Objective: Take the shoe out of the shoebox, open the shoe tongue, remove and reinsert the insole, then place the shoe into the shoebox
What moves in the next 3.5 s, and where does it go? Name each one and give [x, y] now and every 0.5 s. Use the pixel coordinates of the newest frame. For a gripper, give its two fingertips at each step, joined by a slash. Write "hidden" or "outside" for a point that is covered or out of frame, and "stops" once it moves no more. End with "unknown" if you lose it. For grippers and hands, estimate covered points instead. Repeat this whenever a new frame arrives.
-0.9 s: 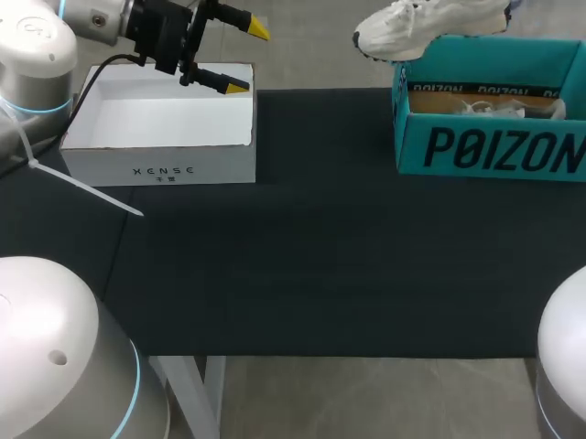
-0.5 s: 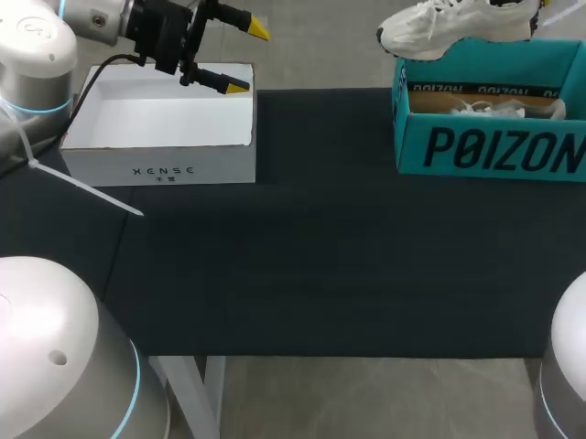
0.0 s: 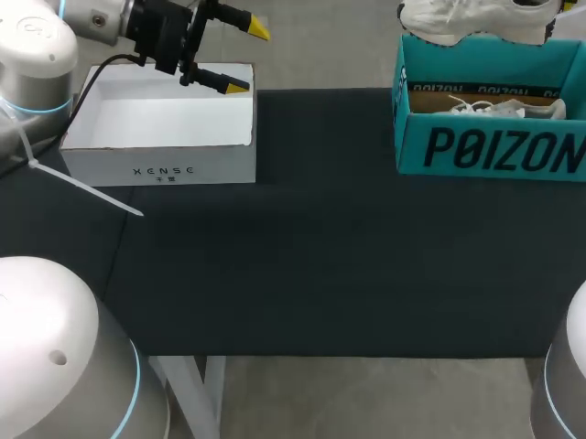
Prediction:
white sneaker: [481, 12] [498, 41] [505, 59] [495, 74] [486, 87] [485, 92] stops
right gripper: [557, 10]/[565, 12] [569, 37]/[577, 39] [571, 61]/[579, 63] [558, 75]/[565, 77] [547, 89]/[553, 91] [537, 94]/[556, 98] [516, 78]/[555, 86] [490, 40]/[535, 51]

